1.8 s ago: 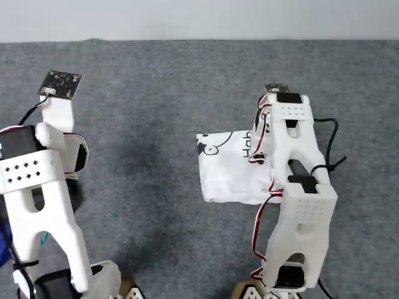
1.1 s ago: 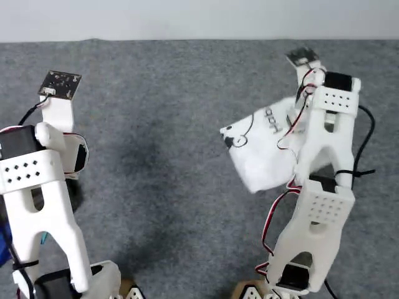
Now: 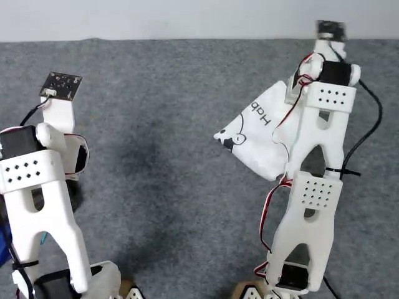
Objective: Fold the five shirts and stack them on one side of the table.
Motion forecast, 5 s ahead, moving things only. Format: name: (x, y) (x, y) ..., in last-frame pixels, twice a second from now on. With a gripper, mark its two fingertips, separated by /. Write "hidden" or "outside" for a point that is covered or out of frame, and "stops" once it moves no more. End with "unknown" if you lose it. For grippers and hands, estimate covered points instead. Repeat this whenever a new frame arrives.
white printed shirt: (276, 130) (276, 130) (275, 129) (276, 128) (282, 127) (348, 154) (374, 179) (375, 181) stops
left gripper: (67, 183)/(56, 182) (68, 184)/(57, 182) (69, 185)/(58, 183) (70, 186)/(59, 184) (70, 186)/(59, 184) (70, 186)/(59, 184) (73, 185)/(62, 183) (79, 185)/(68, 182) stops
right gripper: (295, 115)/(317, 116) (279, 126)/(301, 133) (277, 133)/(291, 139) (281, 135)/(290, 139) (291, 131)/(299, 135) (343, 143)/(350, 147) outside outside outside outside (369, 186)/(387, 187)

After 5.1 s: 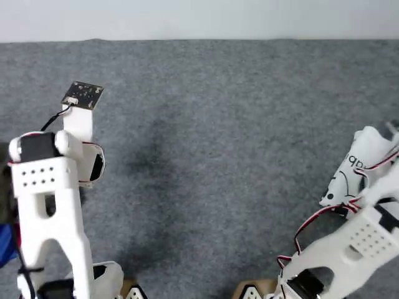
dark olive shirt: (36, 182) (36, 182) (36, 182) (36, 182) (36, 181) (37, 170) (98, 159) (177, 159) stops
left gripper: (77, 188)/(67, 185) (67, 199)/(54, 198) (46, 205)/(26, 206) (19, 196)/(3, 193) (9, 187)/(2, 185) (25, 166)/(18, 164) (76, 158)/(66, 154) (117, 170)/(102, 165) (91, 166)/(66, 166) (85, 164)/(58, 167) (68, 166)/(43, 172)
right gripper: (369, 186)/(387, 187) (374, 186)/(391, 187) (355, 204)/(372, 205) (332, 223)/(350, 223) (325, 227)/(344, 227) (324, 227)/(343, 227) (319, 225)/(338, 223) (303, 217)/(323, 212) (255, 195)/(278, 184) (217, 175)/(236, 161) (210, 171)/(224, 161)

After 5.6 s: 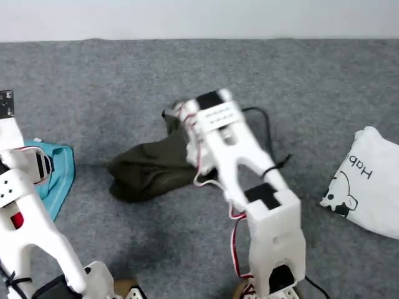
dark olive shirt: (173, 159) (195, 140) (212, 128) (174, 153) (169, 157) (173, 154) (173, 154) (174, 153) (169, 149) (151, 152) (131, 173)
left gripper: (48, 169)/(25, 179) (49, 171)/(26, 180) (53, 176)/(29, 184) (47, 169)/(24, 178) (94, 167)/(69, 168) (145, 190)/(124, 177) (172, 204)/(157, 186) (167, 188)/(159, 179) (139, 165)/(133, 160) (95, 159)/(88, 154) (63, 181)/(56, 178)
right gripper: (203, 166)/(209, 161) (226, 112)/(233, 107) (194, 83)/(202, 77) (165, 123)/(173, 116) (202, 123)/(221, 110) (249, 132)/(273, 121) (273, 144)/(298, 135) (273, 145)/(298, 136) (273, 145)/(298, 136) (267, 146)/(291, 137) (251, 149)/(275, 138)

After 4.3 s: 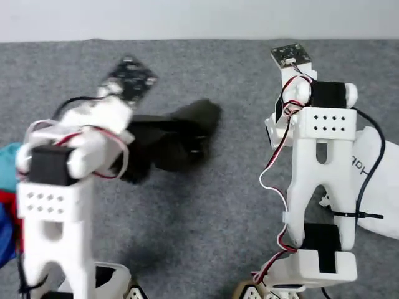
dark olive shirt: (159, 143) (139, 165) (128, 176) (124, 180) (124, 180) (124, 180) (137, 181) (155, 183) (162, 183) stops
left gripper: (108, 150)/(101, 145) (76, 172)/(69, 168) (55, 188)/(47, 186) (42, 201)/(31, 200) (40, 203)/(27, 203) (40, 203)/(27, 203) (52, 207)/(40, 204) (114, 229)/(104, 211) (140, 239)/(132, 216) (145, 232)/(141, 215) (140, 219)/(135, 212)
right gripper: (273, 145)/(298, 136) (257, 148)/(282, 138) (229, 158)/(250, 145) (191, 173)/(208, 155) (185, 165)/(197, 151) (186, 150)/(195, 142) (204, 145)/(211, 140) (231, 150)/(239, 143) (241, 152)/(251, 145) (241, 152)/(251, 145) (240, 155)/(248, 149)

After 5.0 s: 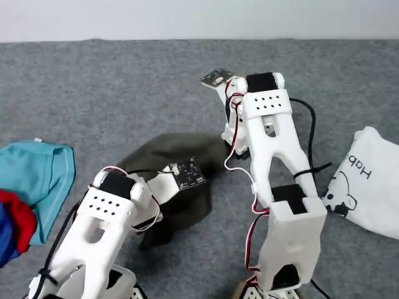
dark olive shirt: (164, 181) (164, 181) (175, 168) (167, 145) (172, 177) (177, 193) (181, 194) (185, 192) stops
left gripper: (140, 219)/(135, 212) (139, 221)/(134, 214) (95, 154)/(89, 149) (57, 97)/(50, 95) (54, 110)/(39, 106) (78, 148)/(56, 140) (118, 194)/(98, 179) (156, 236)/(144, 212) (177, 249)/(167, 224) (180, 242)/(170, 219) (181, 240)/(174, 215)
right gripper: (240, 155)/(248, 149) (240, 155)/(248, 149) (255, 131)/(262, 126) (272, 136)/(280, 130) (255, 163)/(263, 156) (240, 176)/(253, 167) (247, 172)/(261, 163) (268, 163)/(279, 155) (276, 159)/(286, 153) stops

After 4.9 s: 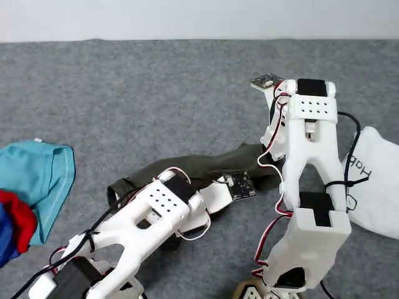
dark olive shirt: (186, 191) (186, 191) (186, 191) (186, 190) (186, 188) (180, 185) (174, 185) (173, 185) (174, 184) stops
left gripper: (180, 237)/(172, 214) (188, 252)/(180, 220) (193, 250)/(181, 220) (185, 236)/(179, 222) (175, 220)/(170, 213) (119, 167)/(113, 163) (99, 158)/(92, 154) (98, 159)/(91, 156) stops
right gripper: (276, 159)/(286, 153) (274, 159)/(291, 151) (274, 159)/(292, 151) (274, 159)/(292, 151) (274, 154)/(295, 146) (274, 153)/(296, 144) (236, 164)/(258, 152) (225, 176)/(244, 163) (227, 166)/(242, 156) (230, 150)/(240, 144) (237, 160)/(246, 154)

